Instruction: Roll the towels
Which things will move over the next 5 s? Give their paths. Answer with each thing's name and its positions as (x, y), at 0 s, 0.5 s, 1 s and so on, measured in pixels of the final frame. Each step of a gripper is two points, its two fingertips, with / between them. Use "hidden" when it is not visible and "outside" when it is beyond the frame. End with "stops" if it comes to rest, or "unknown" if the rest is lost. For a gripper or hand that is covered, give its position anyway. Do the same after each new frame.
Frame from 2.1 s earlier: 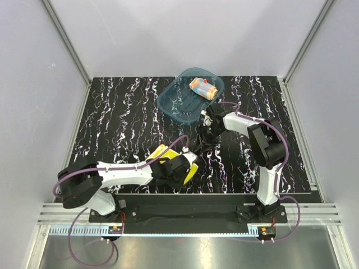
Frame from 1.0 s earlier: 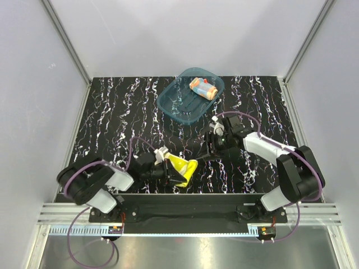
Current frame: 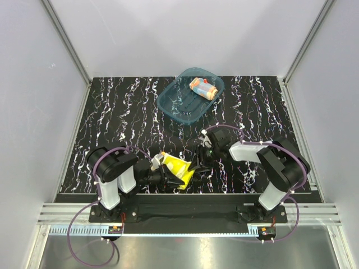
robot's left gripper: (184, 183)/(185, 183) (185, 177)/(189, 174) (179, 171)/(190, 174) (183, 176)/(194, 182) (184, 182)/(194, 188) (186, 184)/(187, 185) (187, 182)/(188, 183) (184, 185)/(185, 185) (179, 183)/(180, 183) (176, 180)/(177, 180) (175, 179)/(175, 179)
robot's right gripper: (189, 170)/(194, 171) (193, 169)/(193, 169) (194, 169)/(194, 169) (194, 170)/(194, 170) (194, 170)/(194, 170) (195, 171)/(195, 171) (192, 165)/(196, 165) (199, 161)/(204, 161) (202, 156)/(207, 156) (191, 164)/(199, 165) (184, 166)/(192, 167)

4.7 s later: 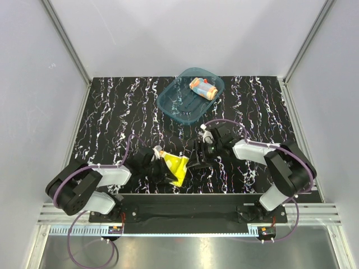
yellow towel: (172, 168) (171, 167) (171, 167) (171, 166) (171, 166) (171, 166) (171, 166) (172, 166) (178, 170) stops
robot's left gripper: (176, 180)/(177, 179) (175, 179)/(175, 179) (174, 179)/(175, 179) (163, 177)/(168, 176) (174, 169)/(181, 172) (176, 176)/(183, 180) (174, 174)/(181, 179) (177, 175)/(177, 175) (186, 179)/(186, 179) (182, 183)/(182, 183) (179, 179)/(179, 179)
robot's right gripper: (187, 166)/(195, 167) (181, 165)/(188, 167) (182, 166)/(185, 166) (183, 164)/(185, 164) (185, 166)/(186, 166) (186, 166)/(187, 167) (184, 164)/(186, 165) (184, 164)/(187, 164) (192, 165)/(197, 166) (197, 154)/(208, 155) (195, 155)/(205, 156)

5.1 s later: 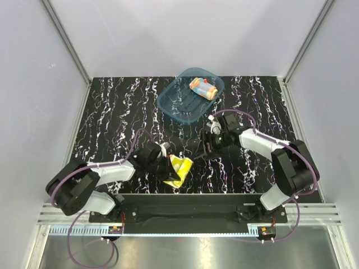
robot's left gripper: (179, 179)/(179, 179) (178, 178)/(178, 178) (176, 178)/(177, 178) (169, 178)/(174, 176) (176, 170)/(182, 172) (177, 177)/(183, 180) (175, 177)/(182, 181) (174, 178)/(178, 180) (176, 179)/(178, 180) (181, 184)/(183, 185) (181, 181)/(182, 182)
robot's right gripper: (194, 157)/(204, 159) (184, 165)/(191, 166) (181, 167)/(184, 168) (181, 168)/(183, 168) (183, 168)/(185, 168) (185, 169)/(186, 169) (184, 169)/(186, 169) (183, 168)/(185, 168) (190, 165)/(194, 165) (197, 160)/(204, 162) (198, 156)/(207, 157)

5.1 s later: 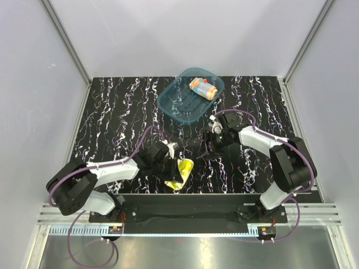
yellow towel: (179, 174) (177, 174) (175, 173) (173, 173) (174, 173) (177, 173) (179, 173) (180, 174) (181, 174) (179, 171) (173, 169)
robot's left gripper: (181, 181)/(183, 181) (178, 180)/(180, 180) (176, 180)/(177, 179) (174, 180)/(175, 179) (170, 179)/(175, 177) (171, 170)/(178, 171) (177, 176)/(185, 180) (176, 177)/(182, 181) (179, 179)/(181, 180) (179, 178)/(180, 178) (172, 175)/(173, 174)
robot's right gripper: (197, 157)/(206, 159) (186, 170)/(194, 171) (181, 169)/(189, 170) (178, 168)/(182, 169) (181, 169)/(183, 169) (185, 169)/(187, 169) (186, 170)/(189, 170) (187, 170)/(189, 170) (187, 168)/(195, 168) (198, 158)/(206, 160) (195, 157)/(204, 159)

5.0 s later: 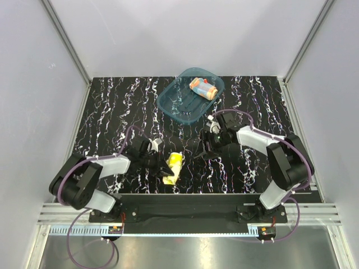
robot's left gripper: (172, 175)/(173, 174) (170, 175)/(171, 174) (169, 176)/(170, 175) (167, 177)/(170, 175) (159, 174)/(164, 171) (160, 174)/(166, 171) (162, 172)/(166, 171) (163, 169)/(166, 167) (163, 160)/(165, 160) (158, 161)/(165, 159) (157, 157)/(173, 156)
robot's right gripper: (195, 157)/(204, 159) (178, 165)/(184, 167) (171, 166)/(174, 167) (170, 167)/(170, 167) (171, 166)/(171, 166) (172, 167)/(172, 167) (171, 166)/(175, 166) (179, 157)/(189, 159) (186, 155)/(198, 156) (181, 157)/(192, 158) (180, 159)/(191, 161)

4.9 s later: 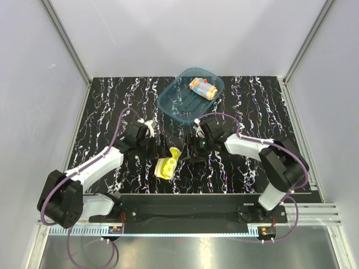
yellow towel: (168, 164) (168, 164) (167, 162) (174, 128) (182, 103) (190, 87) (195, 92) (198, 96) stops
robot's left gripper: (156, 157)/(171, 155) (158, 163)/(174, 163) (165, 161)/(166, 161) (170, 135)/(170, 134) (192, 94)/(192, 93) (189, 84)/(189, 84) (193, 95)/(193, 94) (195, 99)/(196, 94) (193, 104)/(195, 91) (181, 100)/(186, 85) (140, 88)/(155, 78)
robot's right gripper: (180, 159)/(191, 161) (181, 160)/(193, 162) (183, 161)/(195, 162) (202, 138)/(216, 141) (213, 135)/(227, 139) (216, 140)/(232, 143) (220, 141)/(236, 144) (220, 141)/(237, 144) (220, 139)/(238, 142) (221, 137)/(238, 140) (220, 133)/(238, 136)

